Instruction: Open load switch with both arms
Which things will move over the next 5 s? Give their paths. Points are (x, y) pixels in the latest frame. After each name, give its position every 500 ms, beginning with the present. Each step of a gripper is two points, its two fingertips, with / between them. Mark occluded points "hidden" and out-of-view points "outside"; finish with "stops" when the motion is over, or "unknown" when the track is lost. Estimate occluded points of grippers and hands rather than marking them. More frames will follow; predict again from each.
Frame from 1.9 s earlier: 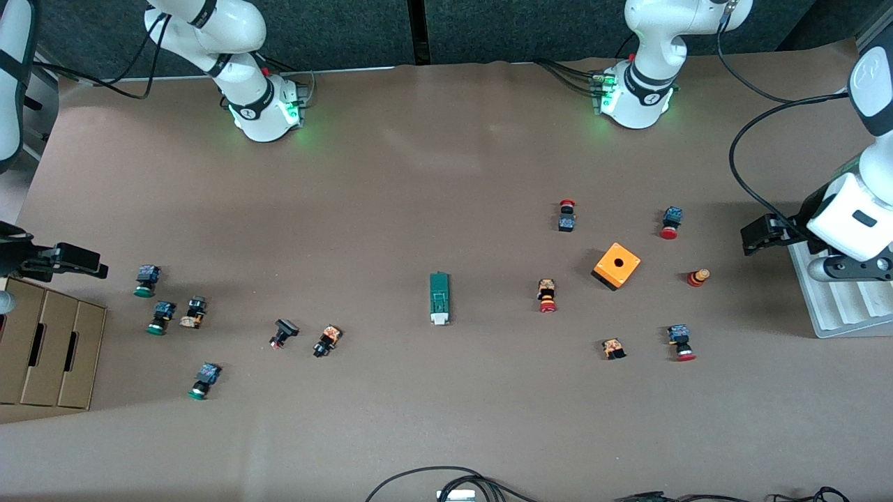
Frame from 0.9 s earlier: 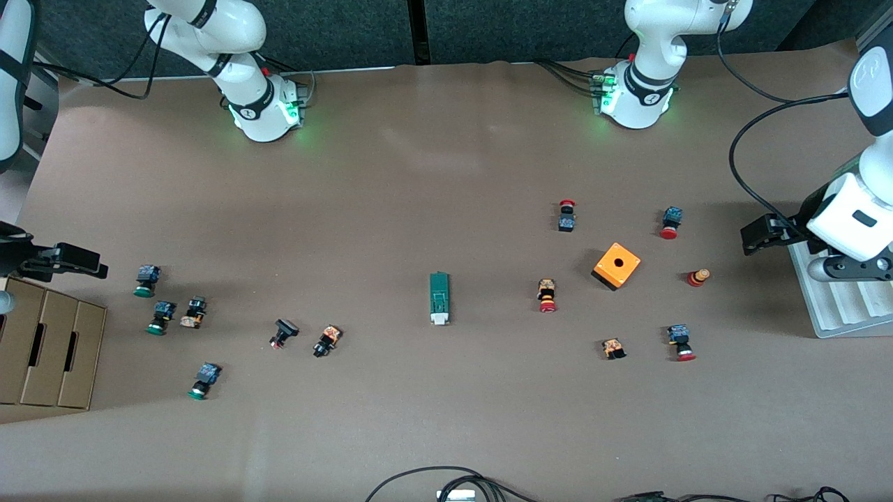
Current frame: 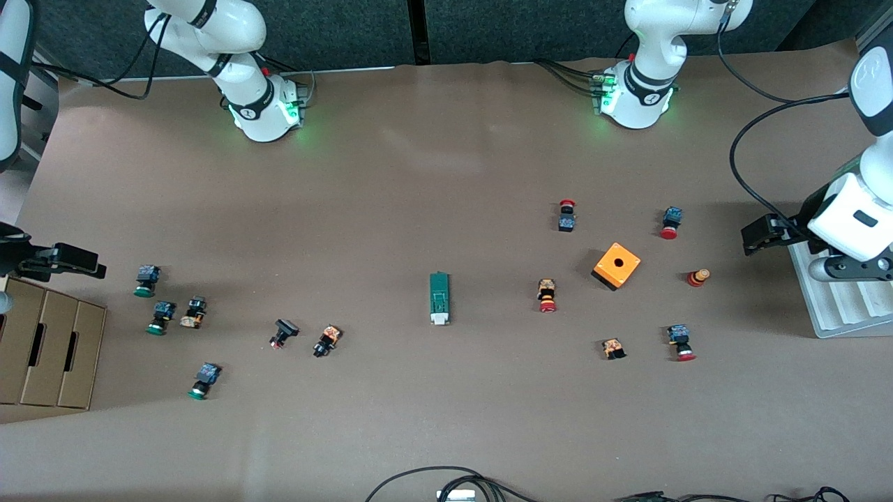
robot's left gripper: (748, 251)/(808, 249) (749, 251)/(808, 249) (751, 251)/(810, 249) (751, 251)/(810, 249) (750, 251)/(810, 249) (743, 251)/(803, 250) (674, 243)/(730, 244) (567, 252)/(619, 244) (479, 269)/(527, 259) (441, 282)/(483, 272) (422, 276)/(459, 266)
robot's right gripper: (51, 276)/(102, 273) (53, 276)/(104, 274) (54, 277)/(105, 274) (54, 277)/(105, 274) (54, 277)/(105, 274) (55, 277)/(105, 274) (55, 278)/(106, 275) (62, 280)/(112, 277) (94, 288)/(144, 282) (102, 294)/(149, 288) (108, 297)/(155, 290)

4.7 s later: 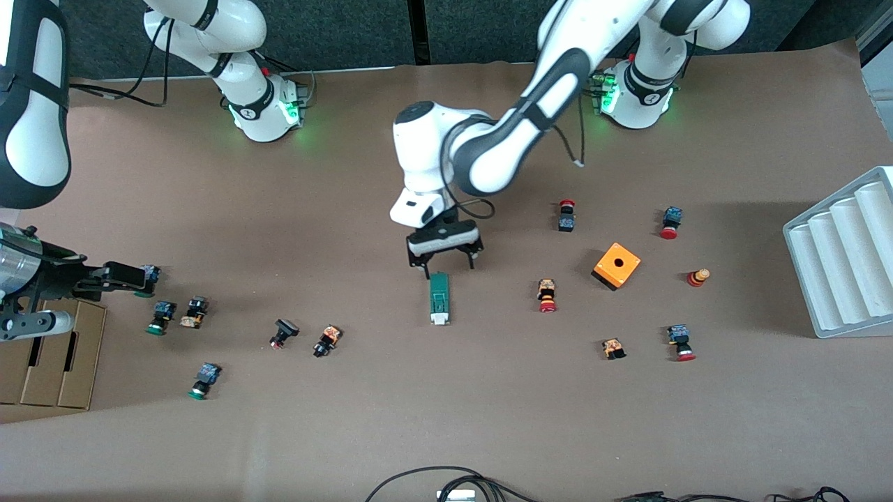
robot's left gripper: (429, 278)/(469, 268) (423, 278)/(459, 268) (421, 277)/(456, 269) (420, 279)/(456, 271) (422, 282)/(456, 275) (422, 284)/(455, 278) stops
robot's right gripper: (102, 295)/(149, 289) (124, 301)/(171, 292) (154, 308)/(196, 298) (205, 327)/(248, 310) (237, 330)/(279, 308) (280, 334)/(314, 300) (332, 350)/(352, 310) (355, 344)/(368, 303) (375, 347)/(386, 307) (392, 351)/(401, 311) (409, 350)/(416, 312)

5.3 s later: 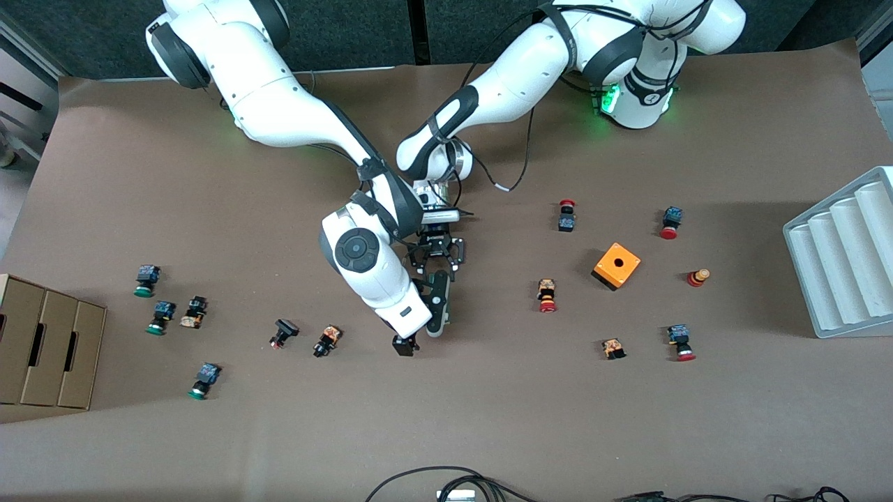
robot's right gripper: (415, 347)/(421, 309) (428, 339)/(433, 303) (436, 338)/(439, 310) (434, 338)/(437, 312) (435, 337)/(438, 313) (435, 336)/(439, 313) (435, 335)/(439, 313) (437, 331)/(440, 314) stops

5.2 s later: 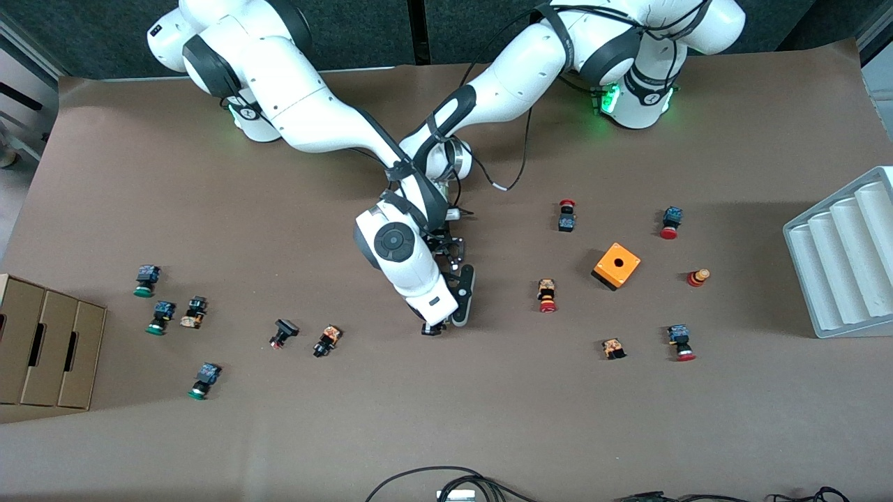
robot's right gripper: (442, 327)/(445, 313) (442, 327)/(445, 313) (441, 327)/(444, 313) (441, 326)/(444, 312) (440, 325)/(443, 311) (439, 322)/(442, 308) (436, 318)/(440, 304) (436, 315)/(439, 300) (436, 310)/(439, 295) stops

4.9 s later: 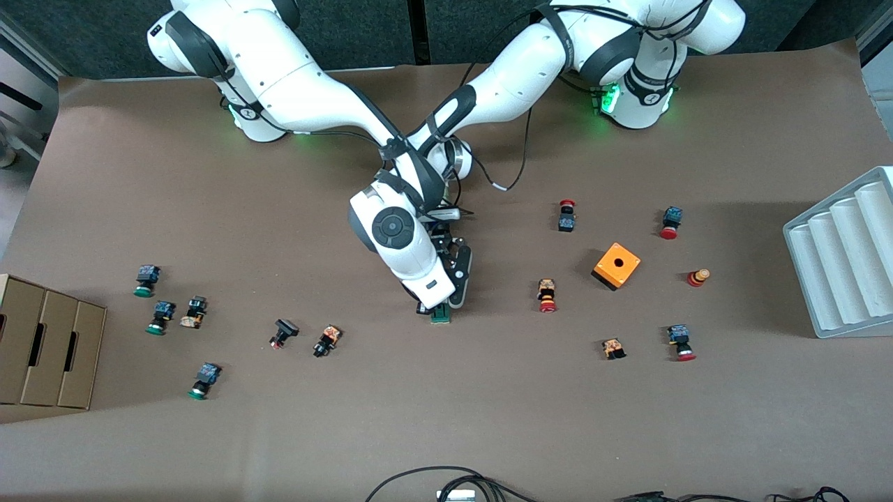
robot's right gripper: (436, 304)/(439, 289) (437, 299)/(440, 285) (436, 297)/(439, 283) (436, 296)/(439, 282) (439, 291)/(443, 277) (439, 291)/(443, 276) (437, 288)/(440, 274) stops

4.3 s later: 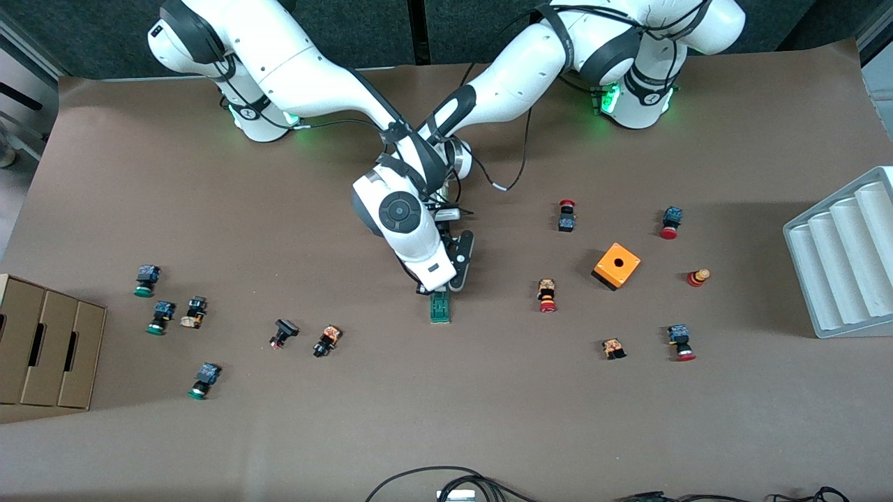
robot's left gripper: (428, 285)/(451, 282) (428, 285)/(451, 282) (428, 285)/(451, 282) (428, 285)/(451, 282) (428, 285)/(451, 282) (428, 285)/(451, 282) (428, 285)/(451, 282) (417, 280)/(452, 278) (419, 278)/(453, 273) (421, 269)/(454, 263) (422, 254)/(454, 251)
robot's right gripper: (435, 284)/(439, 269) (435, 283)/(439, 269) (435, 283)/(439, 269) (435, 283)/(439, 269) (436, 287)/(442, 265) (435, 292)/(445, 257) (426, 293)/(442, 256) (392, 290)/(419, 252) (332, 290)/(370, 255) (268, 282)/(313, 258) (160, 292)/(208, 280)

